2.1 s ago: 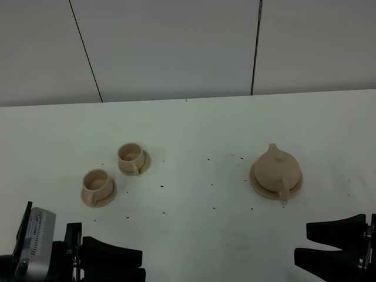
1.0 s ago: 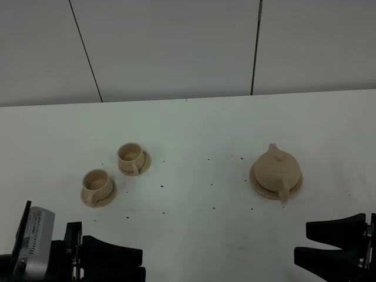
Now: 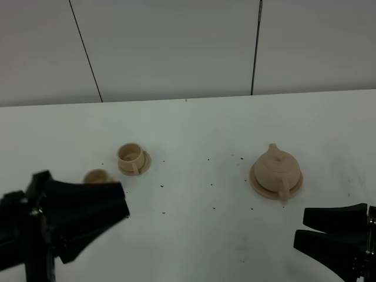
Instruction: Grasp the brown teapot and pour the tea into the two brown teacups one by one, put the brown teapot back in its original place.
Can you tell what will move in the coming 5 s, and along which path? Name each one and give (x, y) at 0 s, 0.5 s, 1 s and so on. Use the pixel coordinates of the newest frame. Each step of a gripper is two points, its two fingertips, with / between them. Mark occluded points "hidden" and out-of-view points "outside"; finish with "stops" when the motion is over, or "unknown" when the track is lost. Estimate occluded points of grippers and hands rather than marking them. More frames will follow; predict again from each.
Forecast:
left gripper: (123, 190)/(128, 209) (40, 213)/(55, 227) outside outside outside outside outside outside outside outside outside
right gripper: (304, 216)/(294, 239) (307, 193)/(297, 213) (308, 183)/(299, 201) (307, 185)/(298, 204) (306, 188)/(297, 207) (307, 186)/(298, 203) (311, 182)/(300, 195) (307, 172)/(300, 184) (289, 161)/(297, 175) (292, 176)/(302, 185) (280, 171)/(296, 182)

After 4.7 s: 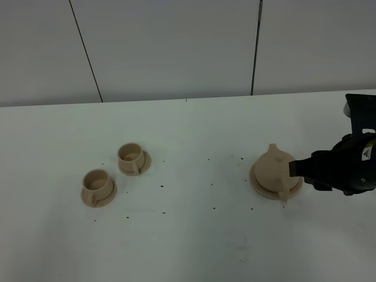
right gripper: (290, 168)/(304, 178) (272, 173)/(290, 185) (262, 175)/(281, 185) (260, 175)/(279, 185) (263, 175)/(282, 185) (264, 176)/(283, 186) (263, 176)/(282, 186) (267, 176)/(285, 185) (268, 179)/(284, 187) (268, 179)/(284, 187) (273, 181)/(284, 186)

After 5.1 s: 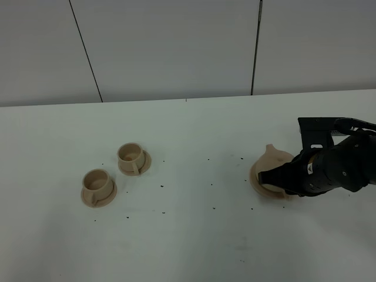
brown teapot: (277, 170) (277, 170) (278, 170) (278, 169) (278, 169) (278, 169) (279, 168) (278, 167) (273, 167) (255, 175) (235, 176)
right gripper: (275, 182)/(284, 186) (276, 182)/(284, 186) (277, 182)/(285, 186) (277, 182)/(286, 186) (277, 182)/(286, 186) (278, 183)/(286, 186) (279, 181)/(287, 184) (280, 179)/(286, 183) (278, 179)/(284, 183) (268, 183)/(271, 189) (253, 182)/(255, 189)

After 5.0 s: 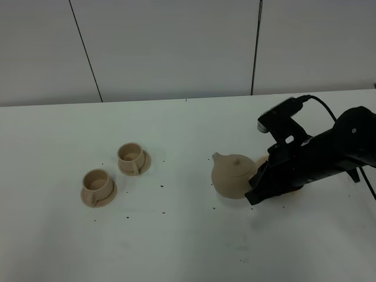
brown teapot: (234, 176) (221, 173) (193, 170) (178, 174) (164, 169) (149, 167) (132, 165) (135, 166) (136, 162) (130, 153) (121, 155)
right gripper: (252, 181)/(254, 188) (239, 175)/(243, 183) (214, 171)/(218, 179) (198, 174)/(202, 181) (184, 168)/(188, 176) (168, 165)/(172, 172) (151, 162)/(155, 169) (153, 162)/(156, 168) (153, 157)/(156, 164) (148, 149)/(151, 156) (140, 152)/(143, 159)

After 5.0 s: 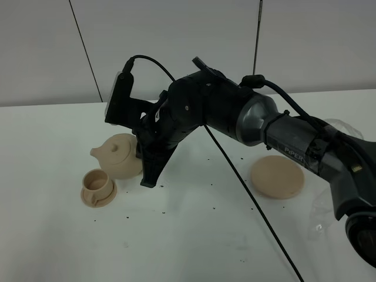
brown teapot: (120, 156) (119, 155) (119, 153) (120, 154) (116, 164) (116, 159) (116, 154) (111, 152) (113, 155) (116, 156) (119, 155)
right gripper: (139, 152)/(142, 159) (138, 151)/(141, 159) (137, 150)/(140, 157) (137, 150)/(141, 157) (133, 158)/(137, 164) (133, 154)/(137, 160) (133, 150)/(137, 156) (129, 148)/(132, 155) (131, 150)/(134, 156) (134, 150)/(137, 156) (136, 149)/(139, 155)

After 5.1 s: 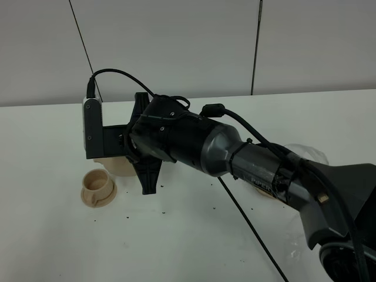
brown teapot: (120, 155) (118, 155) (115, 155) (116, 155) (117, 155) (116, 154) (116, 157) (116, 161) stops
right gripper: (137, 149)/(140, 155) (135, 148)/(138, 154) (132, 147)/(135, 154) (133, 147)/(136, 153) (133, 146)/(136, 152) (132, 145)/(135, 151) (131, 147)/(134, 153) (131, 150)/(134, 157) stops

